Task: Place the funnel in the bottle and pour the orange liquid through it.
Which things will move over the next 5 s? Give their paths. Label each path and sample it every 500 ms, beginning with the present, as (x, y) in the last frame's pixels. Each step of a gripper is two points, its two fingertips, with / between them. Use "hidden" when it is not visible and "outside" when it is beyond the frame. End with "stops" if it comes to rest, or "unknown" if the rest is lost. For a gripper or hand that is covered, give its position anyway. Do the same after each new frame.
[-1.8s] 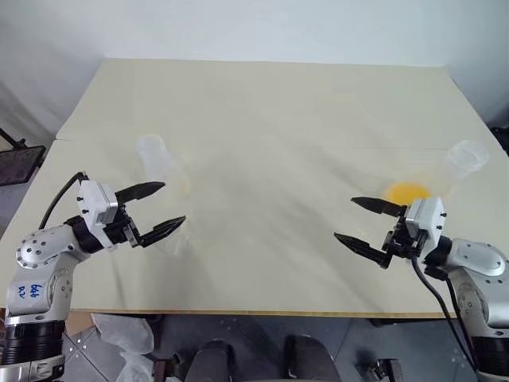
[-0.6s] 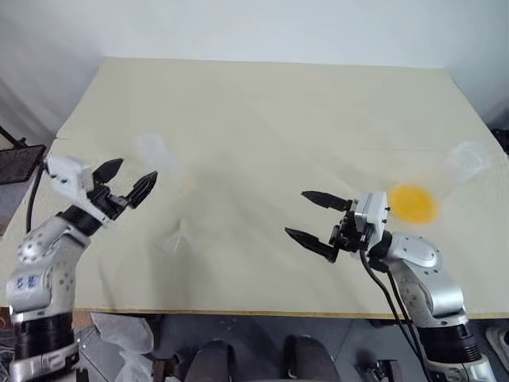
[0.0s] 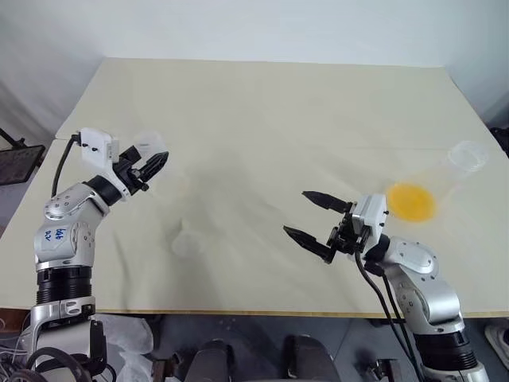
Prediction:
small translucent plastic bottle: (165, 172) (242, 159) (288, 180) (303, 188) (298, 187) stops
clear funnel: (184, 239) (188, 236) hidden hidden (170, 235) (170, 235) (170, 235) (171, 234) (173, 233) (193, 216) (241, 191)
large clear conical flask: (433, 184) (444, 189) (444, 189) (439, 187) (433, 184) stops
orange liquid: (411, 202) (421, 206) (421, 206) (416, 204) (410, 202) (410, 202) (410, 202) (411, 203) stops
left gripper: (148, 145)/(169, 152) (242, 127)/(257, 148) (291, 151)/(302, 183) (269, 152)/(280, 188) (186, 153)/(204, 185) (115, 209)/(142, 233) (139, 233)/(165, 254) (164, 231)/(182, 246) (166, 225)/(174, 230) (188, 208)/(190, 211) (235, 185)/(237, 189)
right gripper: (301, 193)/(283, 227) (355, 200)/(328, 231) (385, 201)/(351, 229) (374, 201)/(342, 230) (331, 199)/(311, 235) (296, 203)/(285, 246) (292, 208)/(283, 250) (297, 210)/(286, 251) (300, 212)/(287, 253) (315, 209)/(298, 247) (336, 204)/(311, 235)

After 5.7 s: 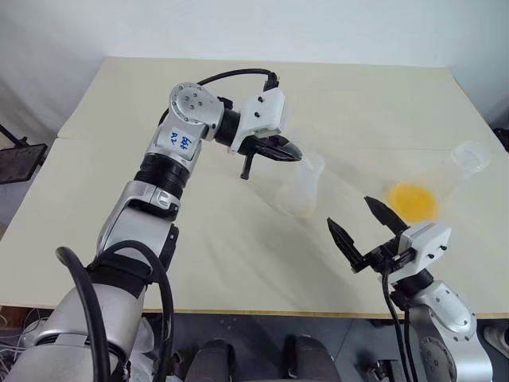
large clear conical flask: (435, 184) (435, 184) (435, 184) (433, 184) (433, 184) (433, 183) (433, 181) (404, 169) (369, 129) (364, 119) (360, 111)
orange liquid: (414, 204) (414, 204) (414, 204) (410, 202) (410, 201) (410, 201) (412, 201) (387, 191) (368, 148) (358, 127) (353, 126)
left gripper: (301, 153)/(302, 158) (284, 142)/(283, 165) (253, 133)/(256, 169) (226, 152)/(236, 186) (225, 165)/(237, 198) (227, 167)/(240, 201) (227, 168)/(241, 203) (228, 168)/(242, 204) (232, 171)/(246, 205) (235, 170)/(248, 205) (239, 171)/(254, 205)
right gripper: (364, 197)/(328, 218) (392, 197)/(351, 215) (425, 204)/(380, 218) (494, 207)/(444, 208) (485, 186)/(442, 182) (469, 166)/(432, 163) (466, 156)/(430, 153) (430, 142)/(397, 144) (380, 93)/(344, 119) (344, 95)/(328, 134) (325, 101)/(321, 141)

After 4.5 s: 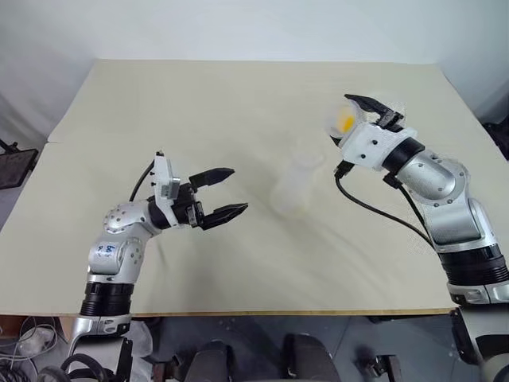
large clear conical flask: (364, 119) (360, 111) (361, 103) (363, 93) (364, 91) (365, 90) (366, 88) (365, 86) (367, 85) (364, 83) (366, 80)
orange liquid: (358, 127) (353, 126) (352, 116) (359, 106) (355, 104) (355, 104) (355, 105) (351, 113) (326, 141) (301, 184) (294, 195)
left gripper: (235, 170)/(248, 205) (239, 171)/(254, 205) (240, 170)/(254, 203) (240, 169)/(255, 202) (240, 169)/(255, 201) (240, 169)/(255, 201) (240, 168)/(256, 200) (240, 168)/(256, 200) stops
right gripper: (344, 95)/(328, 134) (325, 101)/(321, 141) (324, 102)/(321, 142) (321, 96)/(321, 137) stops

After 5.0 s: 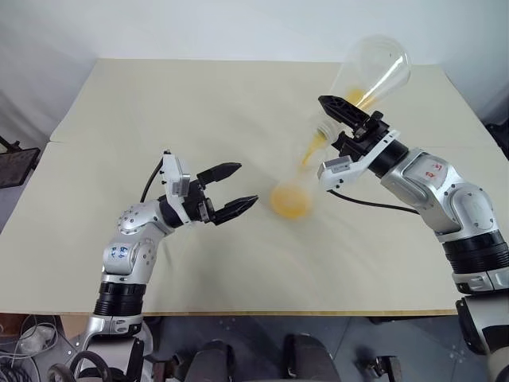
large clear conical flask: (366, 80) (368, 79) (371, 78) (373, 77) (376, 76) (374, 73) (380, 81) (426, 145) (448, 171) (456, 175) (458, 176)
left gripper: (242, 165)/(258, 197) (244, 164)/(260, 196) (246, 164)/(262, 195) (247, 163)/(264, 195) (251, 162)/(268, 194) (251, 162)/(269, 194) (251, 163)/(268, 194) (253, 166)/(270, 198) (256, 165)/(272, 198) (250, 164)/(265, 197) (232, 171)/(247, 203)
right gripper: (318, 98)/(323, 138) (321, 97)/(325, 138) (323, 96)/(328, 137) (324, 95)/(330, 136) (327, 95)/(332, 136) (325, 93)/(330, 134) (349, 69)/(338, 119) (437, 120)/(405, 133) (480, 142)/(445, 141) (504, 144)/(452, 144) outside

